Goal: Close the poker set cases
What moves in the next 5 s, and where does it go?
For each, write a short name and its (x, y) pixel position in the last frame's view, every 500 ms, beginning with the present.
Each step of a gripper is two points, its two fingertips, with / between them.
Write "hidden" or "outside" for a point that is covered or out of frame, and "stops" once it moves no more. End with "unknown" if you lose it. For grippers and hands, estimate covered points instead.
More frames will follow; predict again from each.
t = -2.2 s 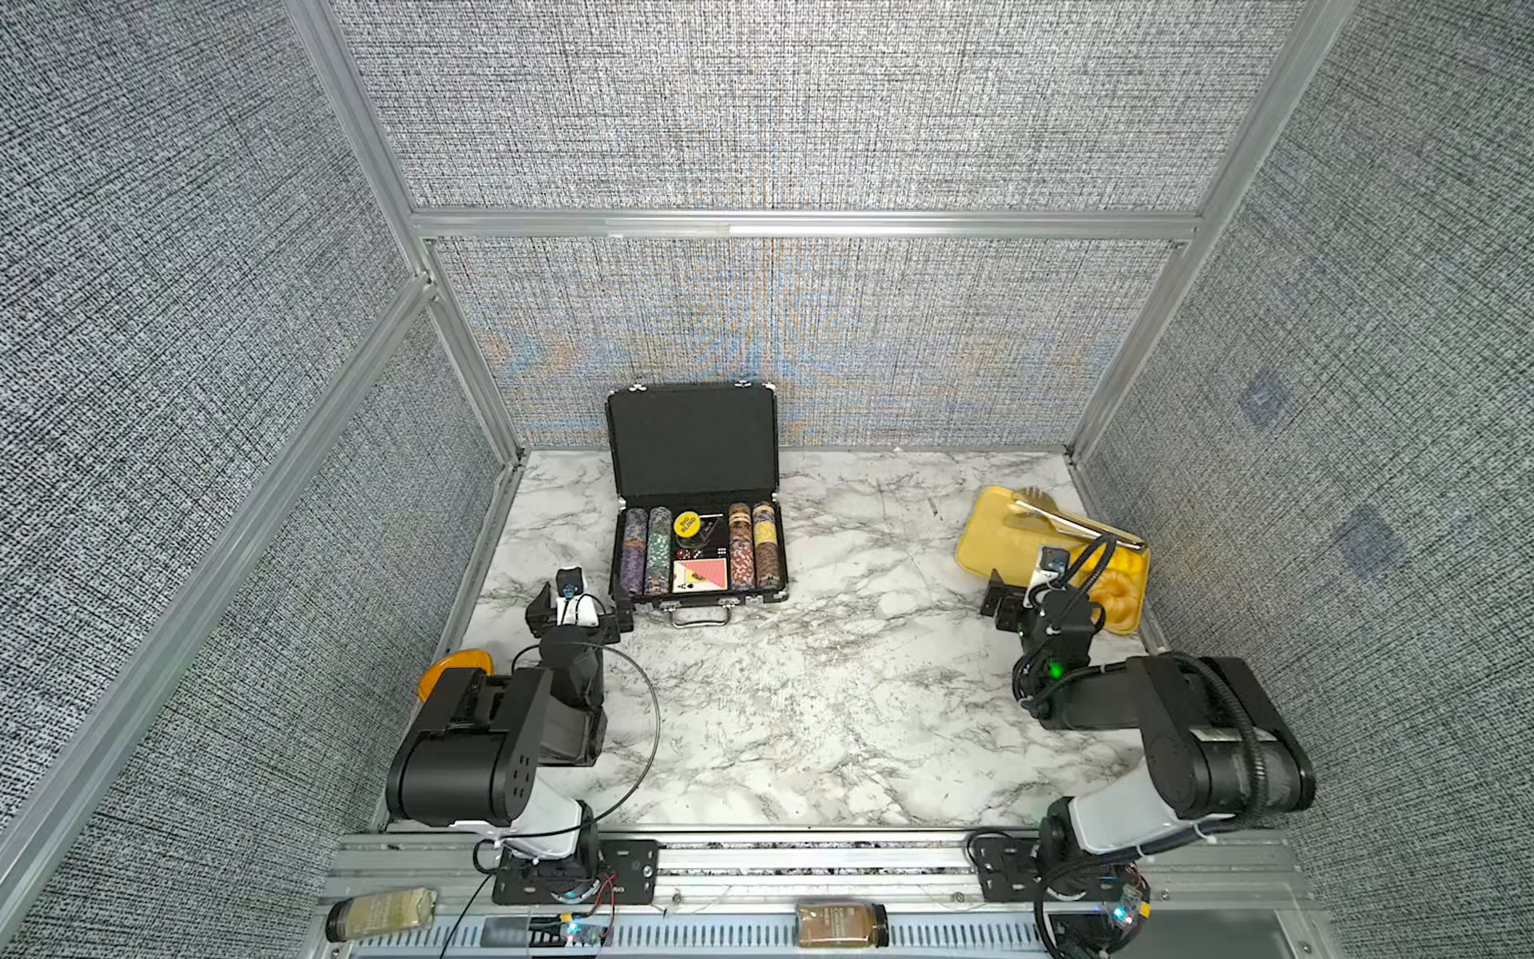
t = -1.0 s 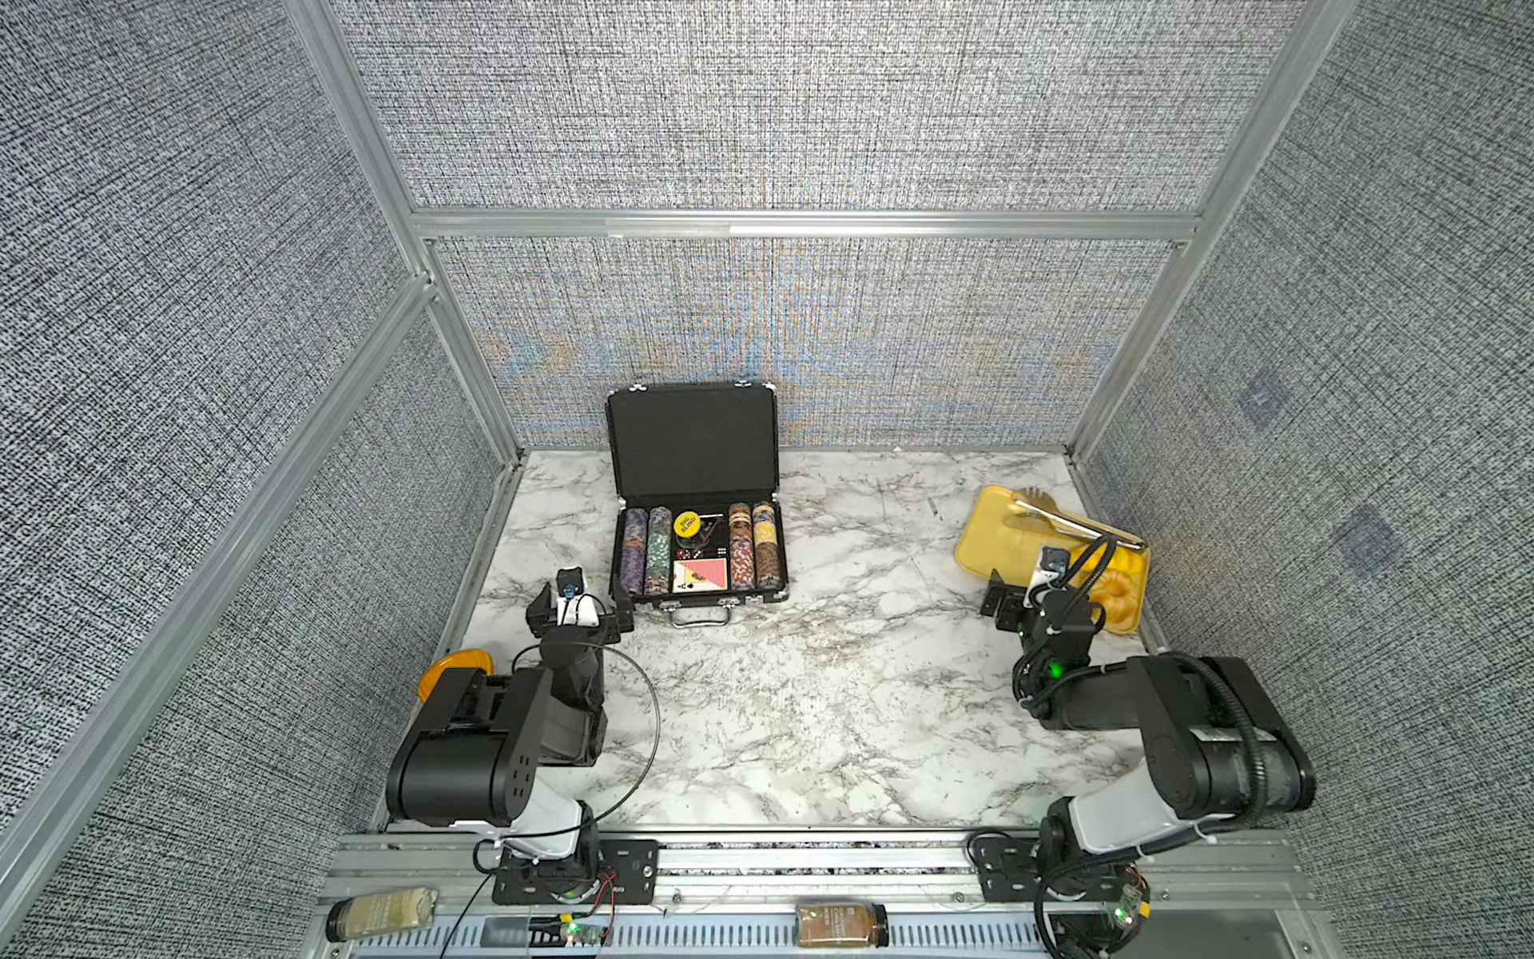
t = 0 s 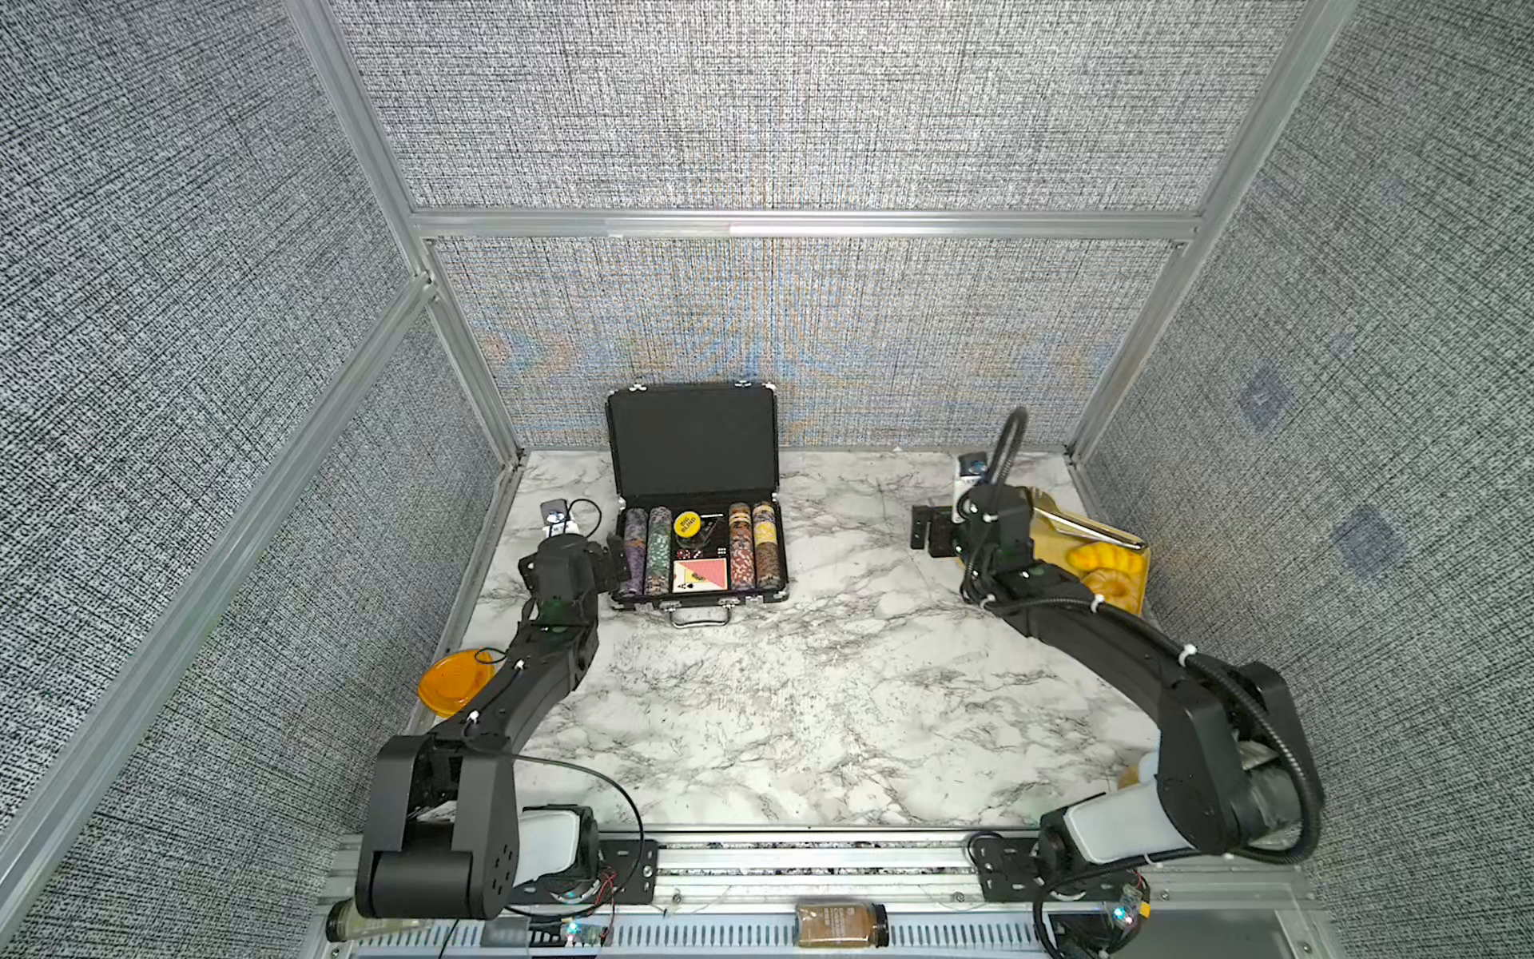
black poker set case: (698, 499) (698, 499) (698, 499) (698, 499) (698, 499) (698, 499) (703, 499) (727, 506) (760, 523) (782, 549) (798, 570)
robot's left gripper: (547, 548)/(607, 533) (566, 591)/(608, 575) (585, 587)/(611, 576) (598, 587)/(616, 579) (606, 583)/(618, 578) (613, 585)/(618, 583) (616, 587)/(620, 585) (647, 594)/(651, 593) (677, 618)/(681, 617) (700, 645)/(704, 643) (709, 669)/(713, 667)
robot's right gripper: (914, 508)/(972, 505) (810, 534)/(862, 527) (773, 560)/(815, 554) (778, 568)/(801, 565) (782, 577)/(798, 575) (782, 580)/(789, 579) (790, 577)/(792, 577) (820, 585)/(822, 585) (854, 614)/(856, 614) (882, 644)/(885, 644) (898, 677)/(901, 677)

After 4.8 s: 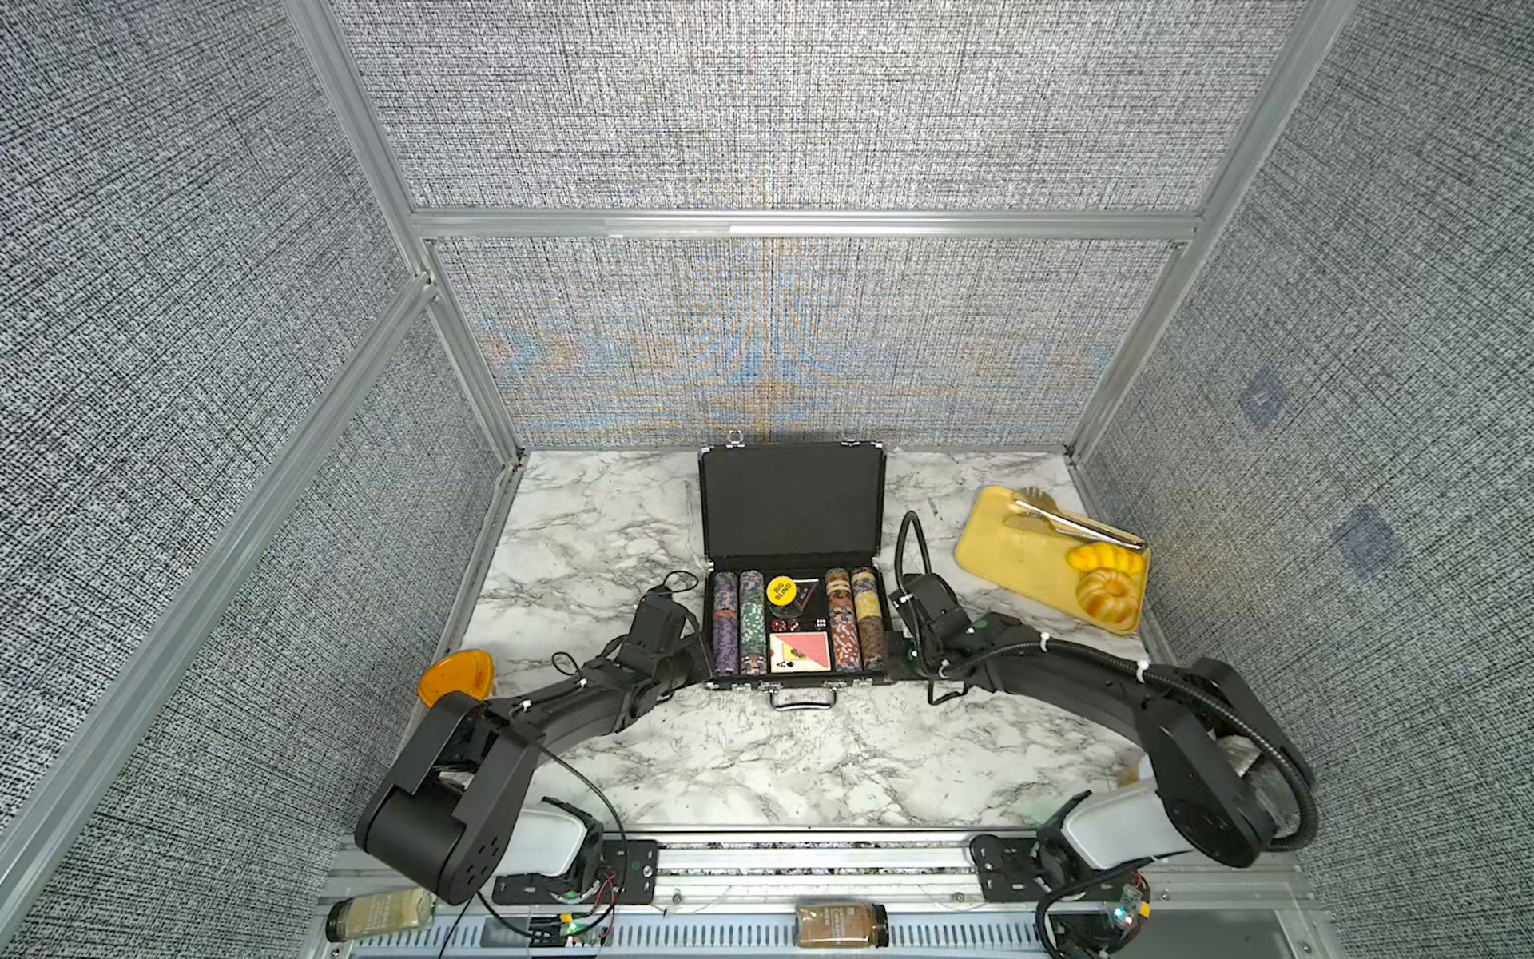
black poker set case: (796, 568) (803, 573) (805, 580) (810, 595) (810, 595) (810, 595) (810, 595) (810, 595) (810, 596) (810, 607) (812, 643)
robot's left gripper: (707, 666)/(711, 665) (709, 670)/(713, 669) (710, 678)/(714, 676) (709, 686)/(716, 683) (679, 677)/(701, 668) (649, 631)/(685, 618) stops
robot's right gripper: (896, 668)/(898, 668) (900, 678)/(903, 678) (904, 681)/(906, 681) (917, 692)/(929, 692) (934, 644)/(961, 647) (940, 510)/(974, 522) (908, 438)/(931, 455) (886, 448)/(904, 465) (880, 458)/(892, 471) (885, 471)/(897, 483) (894, 516)/(909, 527)

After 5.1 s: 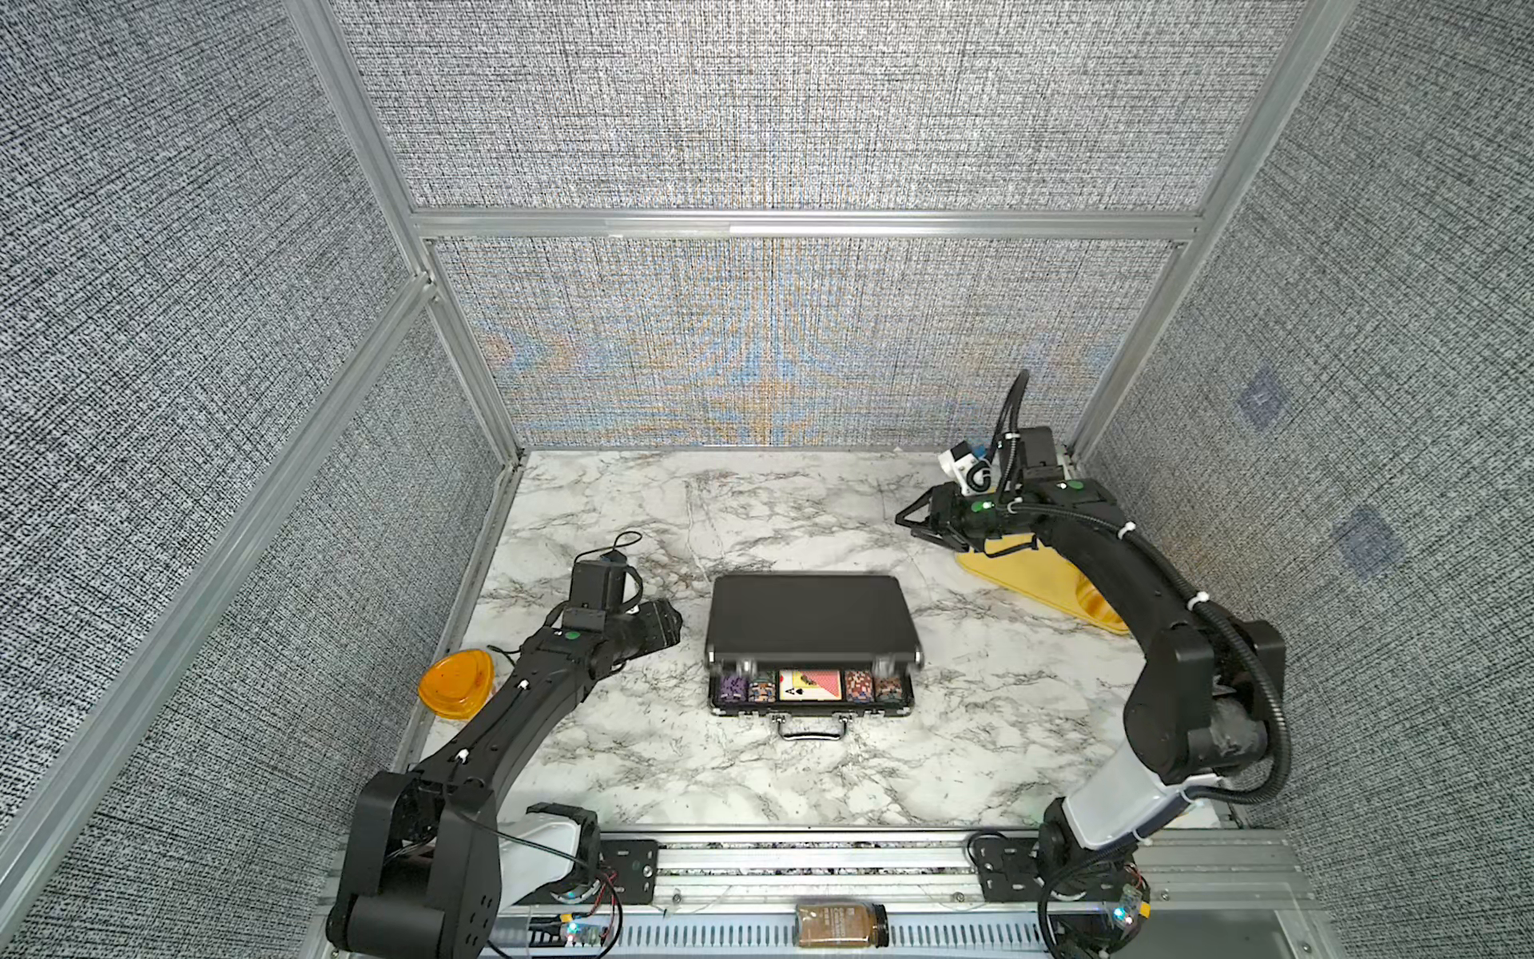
black poker set case: (813, 647) (810, 650) (810, 650) (810, 650) (801, 647) (789, 638) (774, 628) stops
robot's left gripper: (646, 626)/(681, 615) (654, 626)/(690, 616) (691, 657)/(725, 649) (705, 667)/(740, 659) (708, 670)/(736, 662) (698, 666)/(725, 657) stops
robot's right gripper: (896, 519)/(911, 530) (900, 556)/(919, 568) (888, 613)/(915, 625) (883, 636)/(910, 647) (864, 632)/(885, 640) (846, 608)/(866, 615) (826, 576)/(845, 580) (849, 599)/(872, 605) (857, 632)/(870, 636) (860, 656)/(869, 659) (858, 665)/(865, 667)

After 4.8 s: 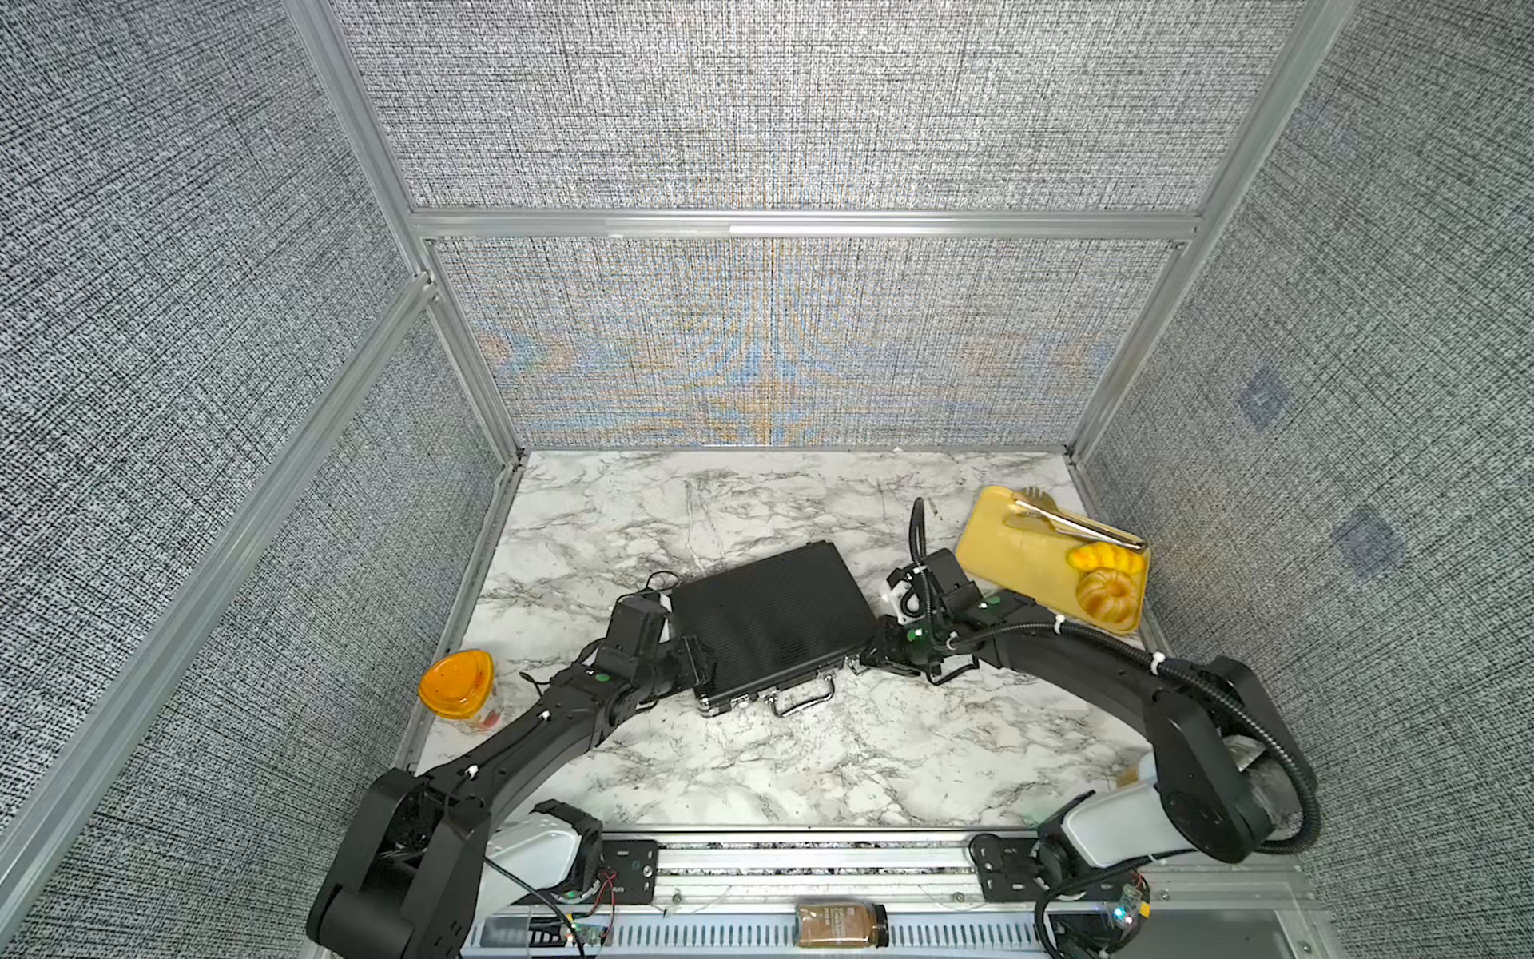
robot's right gripper: (859, 661)/(867, 663) (860, 672)/(867, 674) (858, 676)/(864, 678) (856, 674)/(862, 676) (857, 671)/(862, 674) (859, 668)/(864, 672) (856, 668)/(860, 672) (854, 667)/(858, 671) (855, 678)/(863, 684) (757, 686)/(767, 685) (728, 692)/(738, 690)

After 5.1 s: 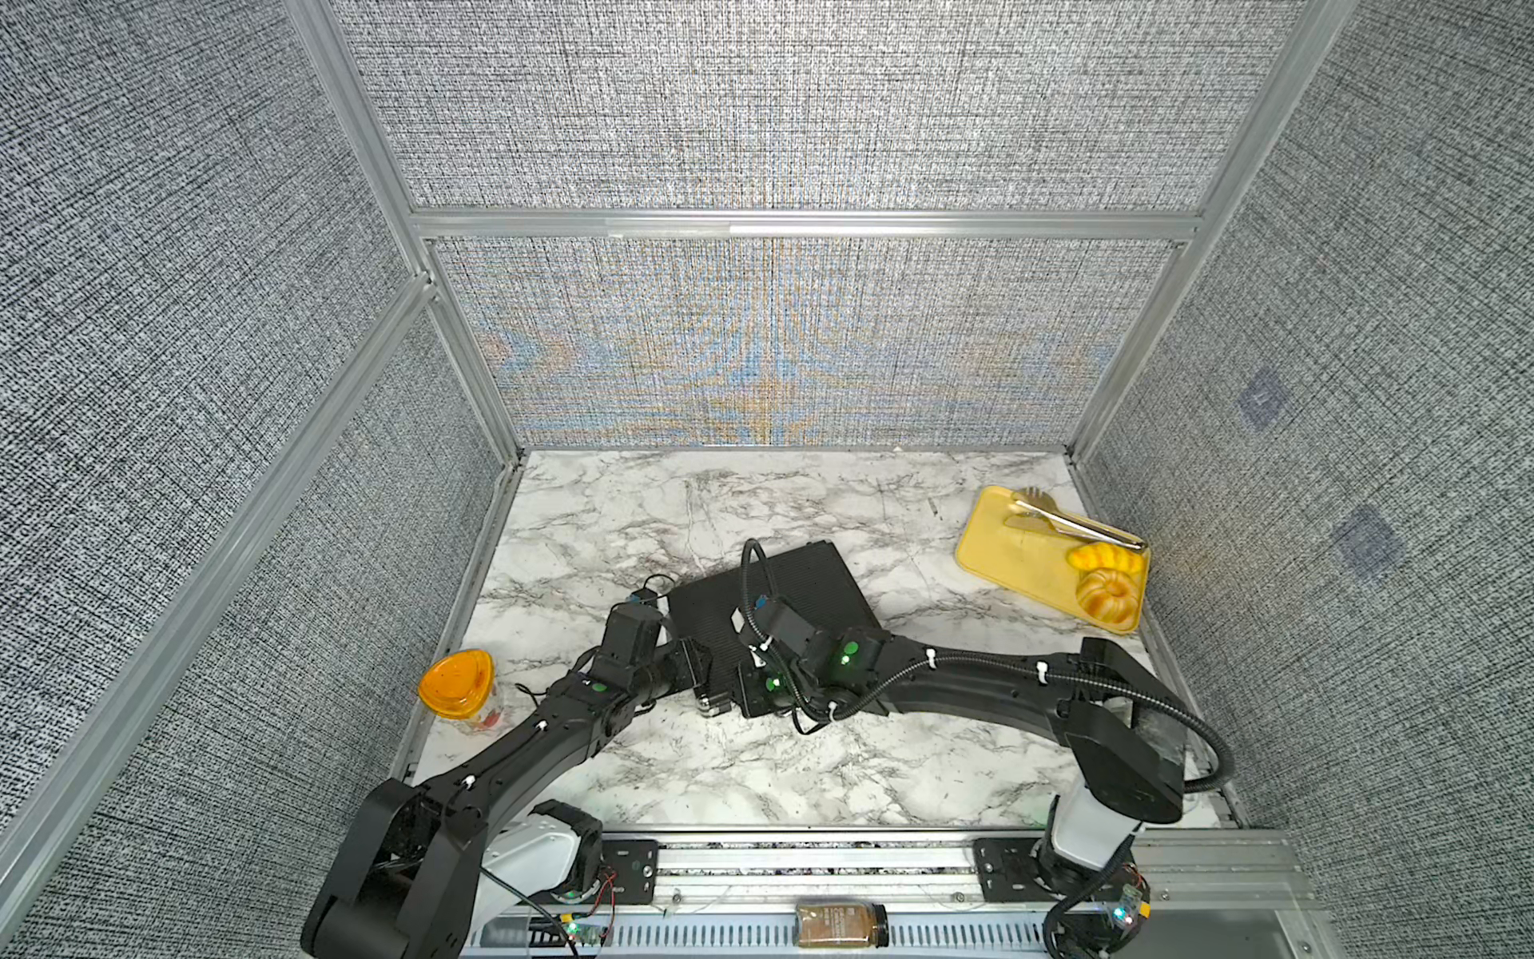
robot's right gripper: (729, 694)/(738, 692) (733, 705)/(742, 704) (736, 711)/(745, 710) (734, 716)/(743, 715) (747, 721)/(756, 719) (751, 726)/(760, 729) (751, 717)/(758, 722) (752, 716)/(758, 722) (750, 709)/(754, 714) (748, 703)/(752, 707) (758, 715)/(763, 721)

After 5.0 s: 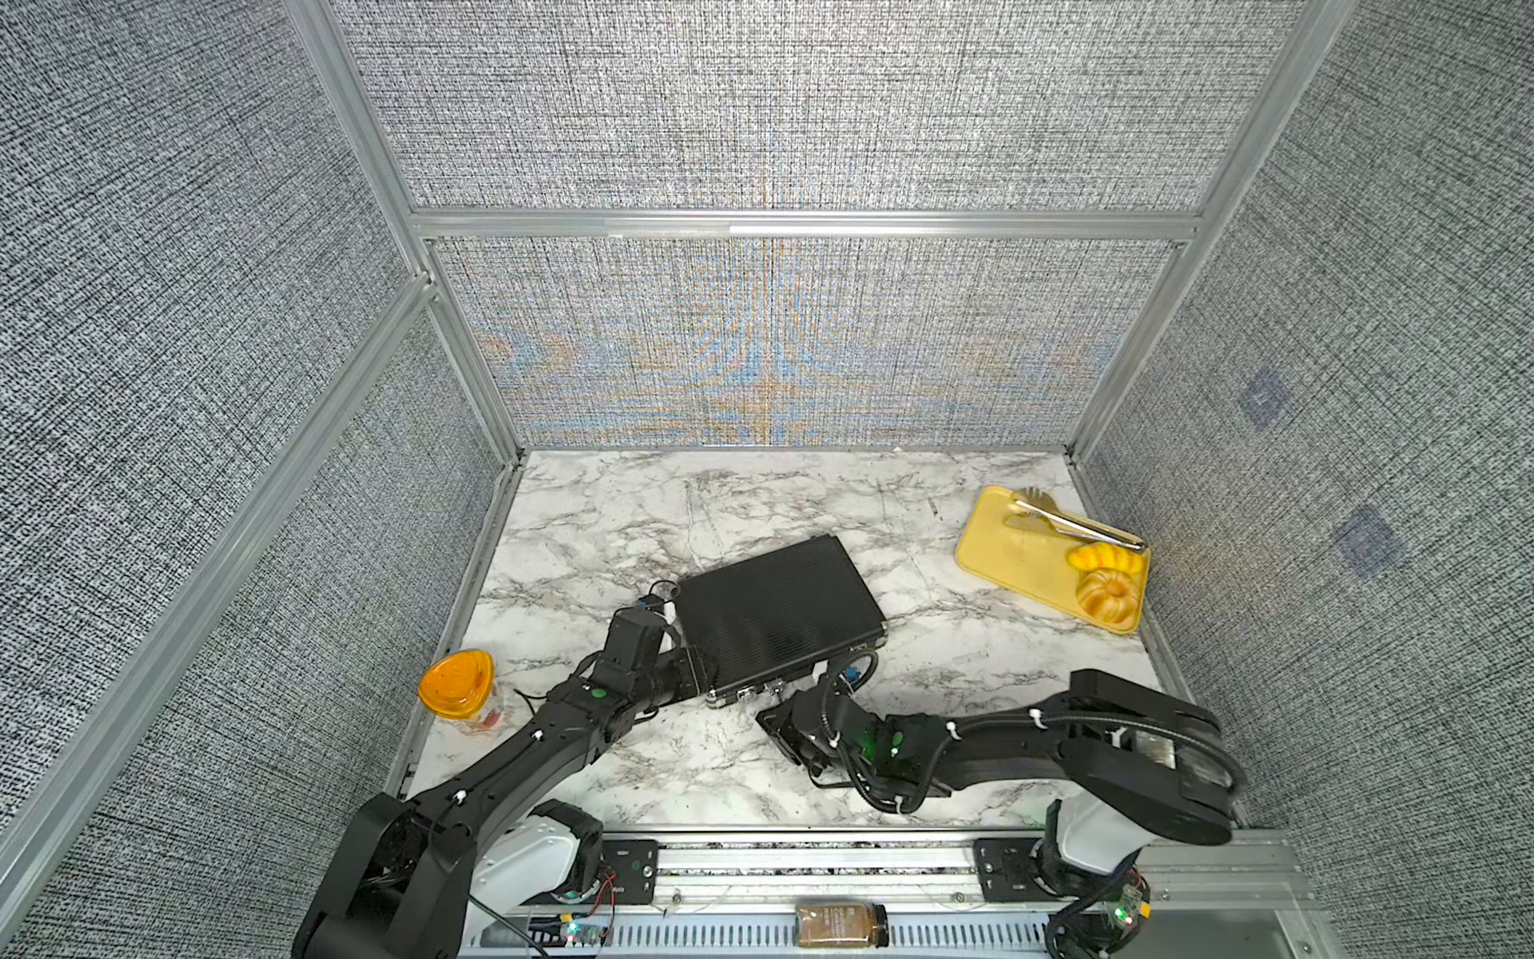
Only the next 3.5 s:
robot's left gripper: (694, 672)/(716, 665) (666, 662)/(700, 653) (630, 626)/(679, 619) (586, 600)/(640, 592) (563, 588)/(616, 582) stops
robot's right gripper: (759, 714)/(764, 721) (797, 653)/(814, 661) (866, 592)/(902, 602) (924, 563)/(982, 571) (970, 565)/(1031, 569) (992, 579)/(1050, 586) (990, 593)/(1048, 599) (993, 574)/(1053, 583)

